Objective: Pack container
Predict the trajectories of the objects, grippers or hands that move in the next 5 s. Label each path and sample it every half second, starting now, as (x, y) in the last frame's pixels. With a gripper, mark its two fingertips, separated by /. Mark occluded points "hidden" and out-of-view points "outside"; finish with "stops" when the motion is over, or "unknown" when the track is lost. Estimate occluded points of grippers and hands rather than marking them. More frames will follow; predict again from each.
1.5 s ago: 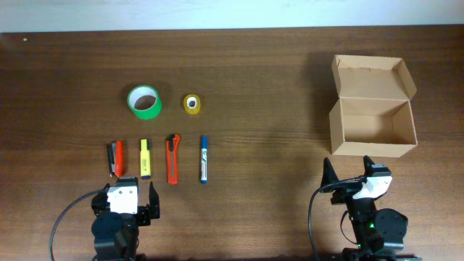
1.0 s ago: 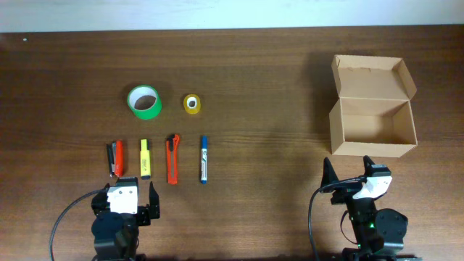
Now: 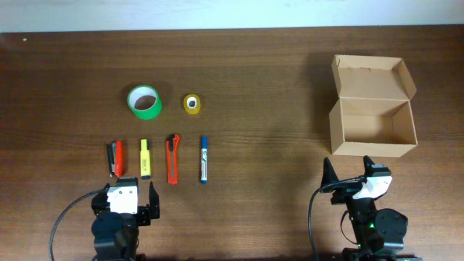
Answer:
open cardboard box: (373, 107) (373, 107) (373, 107) (373, 107) (373, 107) (373, 107) (373, 107) (376, 112) (383, 84) (370, 45) (321, 38)
robot's left gripper: (111, 187)/(150, 185) (111, 187)/(150, 185) (109, 171)/(150, 169) (68, 85)/(118, 84) (24, 29)/(77, 33) (29, 56)/(74, 56) (38, 64)/(80, 64) (38, 64)/(80, 64) (37, 65)/(79, 64) (33, 65)/(76, 65) (35, 68)/(77, 68)
robot's right gripper: (327, 159)/(364, 157) (327, 159)/(364, 157) (332, 154)/(365, 154) (346, 120)/(382, 128) (366, 56)/(399, 59) (336, 93)/(362, 99) (335, 107)/(356, 112) (336, 126)/(349, 129) (339, 113)/(339, 113) (339, 54)/(339, 54) (273, 71)/(273, 71)

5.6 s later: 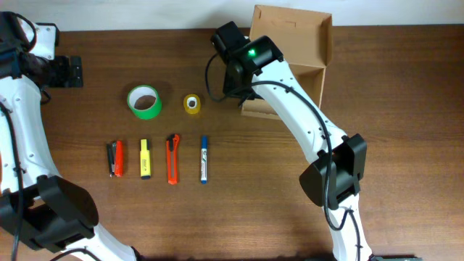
open cardboard box: (286, 65) (277, 73) (273, 85) (272, 88) stops
robot's left gripper: (39, 75)/(81, 75) (40, 77)/(82, 77) (40, 77)/(82, 77) (40, 77)/(82, 77) (55, 79)/(93, 79) (98, 77)/(131, 79) (105, 62)/(138, 69) (151, 91)/(165, 99) (140, 93)/(158, 102) (146, 99)/(163, 107) (155, 112)/(165, 116)
robot's right gripper: (245, 91)/(245, 91) (237, 98)/(237, 98) (233, 106)/(236, 106) (224, 102)/(247, 104) (247, 49)/(275, 51) (433, 33)/(462, 50) (433, 104)/outside (426, 110)/outside (428, 106)/outside stops

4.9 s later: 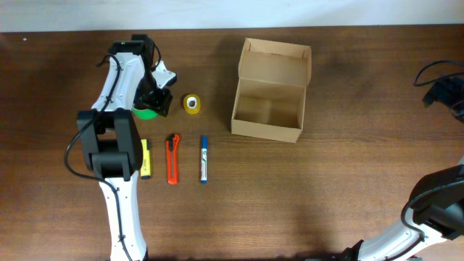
green tape roll: (144, 102) (146, 103) (135, 57) hidden hidden (255, 99) (260, 106) (258, 104) (255, 103) (254, 105) (252, 108)
robot's left gripper: (152, 109)/(167, 116) (160, 113)/(161, 113) (149, 59)/(150, 59) (210, 54)/(211, 54) (265, 86)/(266, 87) (260, 105)/(260, 106) (265, 114)/(265, 115) (265, 117)/(266, 118) (259, 109)/(260, 110) (259, 116)/(259, 116) (259, 113)/(261, 117)

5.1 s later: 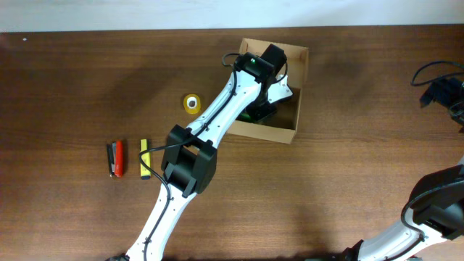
open cardboard box: (268, 91) (267, 87) (262, 87) (262, 86) (262, 86) (262, 86) (262, 86) (262, 86) (262, 86) (262, 86) (257, 85)
green tape roll: (252, 108) (246, 91) (237, 76) (241, 83) (245, 88) (249, 91) hidden hidden hidden (245, 96) (238, 99)
robot's left gripper: (260, 115)/(260, 115) (256, 95)/(256, 95) (247, 82)/(247, 82) (250, 91)/(250, 91) (251, 96)/(251, 96) (253, 94)/(253, 94) (258, 85)/(258, 85) (264, 89)/(264, 89) (255, 95)/(255, 95) (256, 104)/(256, 104) (245, 93)/(249, 96)

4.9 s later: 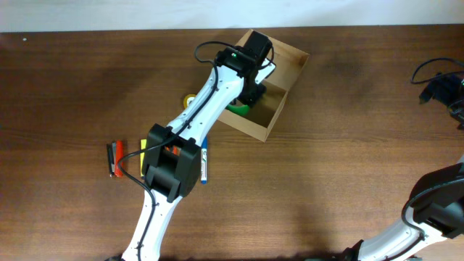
small yellow tape roll: (191, 104) (191, 104) (191, 104) (191, 104) (191, 104) (191, 104) (191, 104) (190, 104) (190, 104) (185, 79) (207, 48)
robot's left gripper: (245, 93)/(249, 96) (244, 91)/(248, 94) (202, 40)/(215, 49) (153, 84)/(174, 91) (173, 103)/(188, 105) (182, 99)/(195, 101) (183, 103)/(196, 104) (181, 104)/(194, 105) (186, 104)/(187, 104) (180, 78)/(181, 78) (204, 41)/(205, 42)

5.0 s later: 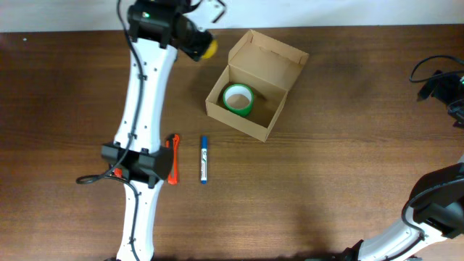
small yellow tape roll: (207, 48) (256, 75) (248, 94) (245, 95) (243, 96) stops
robot's left gripper: (204, 41)/(205, 42) (253, 70)/(254, 71) (246, 87)/(246, 88) (241, 87)/(241, 87) (241, 89)/(241, 89) (241, 89)/(241, 89) (236, 84)/(240, 88) (185, 26)/(211, 43) (99, 80)/(135, 80) (108, 139)/(140, 138) (106, 169)/(136, 164)

